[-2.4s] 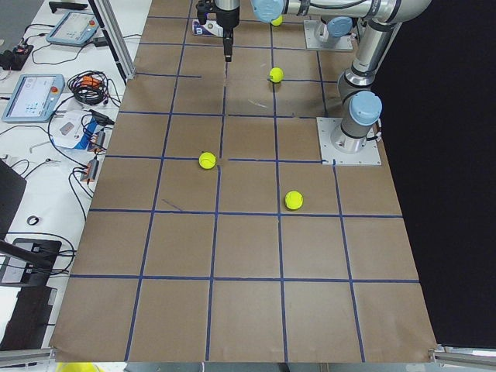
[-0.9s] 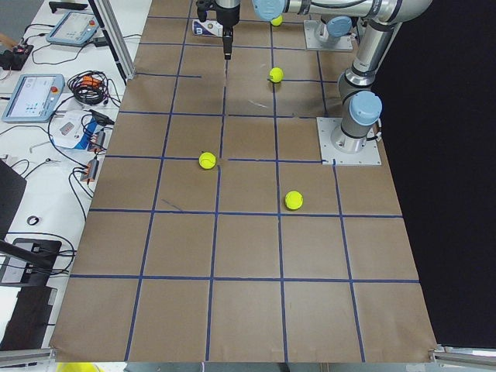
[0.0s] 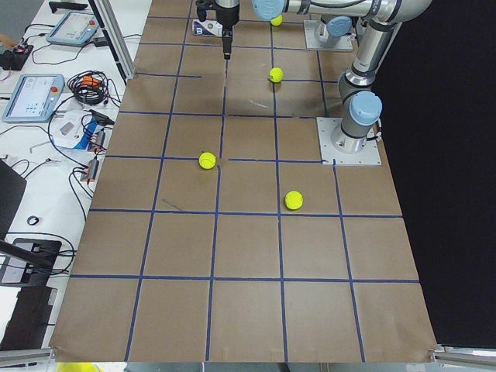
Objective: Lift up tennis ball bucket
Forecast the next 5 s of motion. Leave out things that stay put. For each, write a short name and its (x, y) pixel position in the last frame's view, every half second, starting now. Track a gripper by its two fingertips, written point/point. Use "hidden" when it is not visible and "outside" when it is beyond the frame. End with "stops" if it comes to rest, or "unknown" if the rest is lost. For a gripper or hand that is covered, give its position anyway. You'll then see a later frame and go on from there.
clear tennis ball can with white and blue label: (208, 28) (208, 28) (208, 28) (208, 28) (208, 28) (208, 28) (208, 28) (206, 32) (203, 37) (200, 41) (196, 55)
robot's right gripper: outside (219, 15)/(221, 5) (217, 20)/(218, 11) (214, 25)/(215, 15) (212, 29)/(212, 19) (213, 32)/(213, 23) (214, 33)/(214, 24) (214, 30)/(213, 22) (212, 30)/(208, 21) (211, 41)/(202, 34) (206, 58)/(193, 53)

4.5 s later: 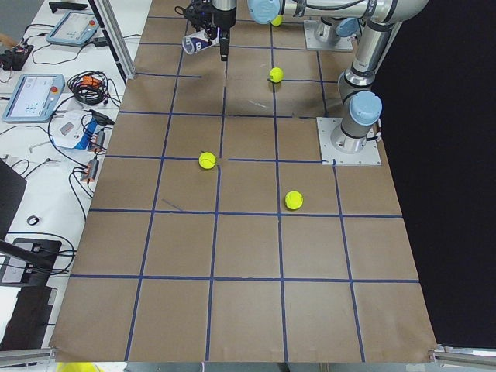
clear tennis ball can with white and blue label: (200, 41) (195, 56) (194, 63) (194, 68) (196, 72) (198, 74) (198, 74) hidden hidden hidden hidden
robot's left gripper: (225, 60)/(225, 44) (224, 60)/(225, 43) (224, 59)/(225, 43) (225, 59)/(225, 43) (225, 61)/(225, 44) (221, 64)/(222, 47) (220, 62)/(220, 45) (206, 71)/(207, 53) (186, 85)/(186, 66) (191, 88)/(190, 70) (195, 87)/(193, 72)
robot's right gripper: (211, 42)/(201, 35) (205, 59)/(192, 53) (203, 64)/(189, 60) (204, 67)/(190, 64) (206, 71)/(191, 69) (208, 74)/(190, 70) (200, 54)/(182, 48) (202, 18)/(187, 10) outside outside outside

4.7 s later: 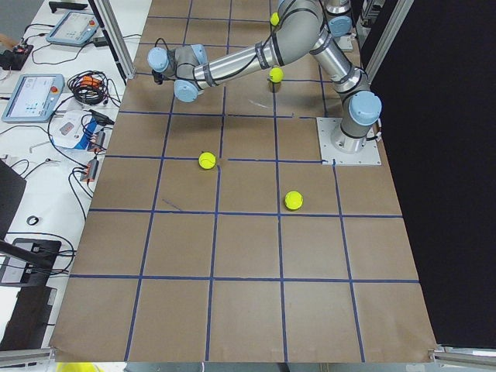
clear tennis ball can with white and blue label: hidden hidden (198, 74) hidden hidden (187, 66) (189, 69) (191, 73) (190, 74) stops
robot's left gripper: (194, 87)/(192, 70) (195, 85)/(193, 73) (193, 75)/(193, 73) (191, 55)/(191, 54) (192, 46)/(192, 46) (189, 51)/(189, 50) (191, 57)/(191, 57) (193, 58)/(194, 58) (191, 57)/(194, 53) (186, 53)/(196, 42) (201, 57)/(207, 43)

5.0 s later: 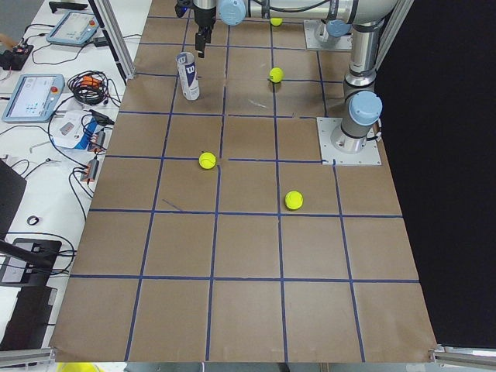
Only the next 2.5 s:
robot's left gripper: (199, 56)/(206, 43) (222, 58)/(224, 44) (230, 56)/(231, 41) (226, 59)/(227, 44) stops

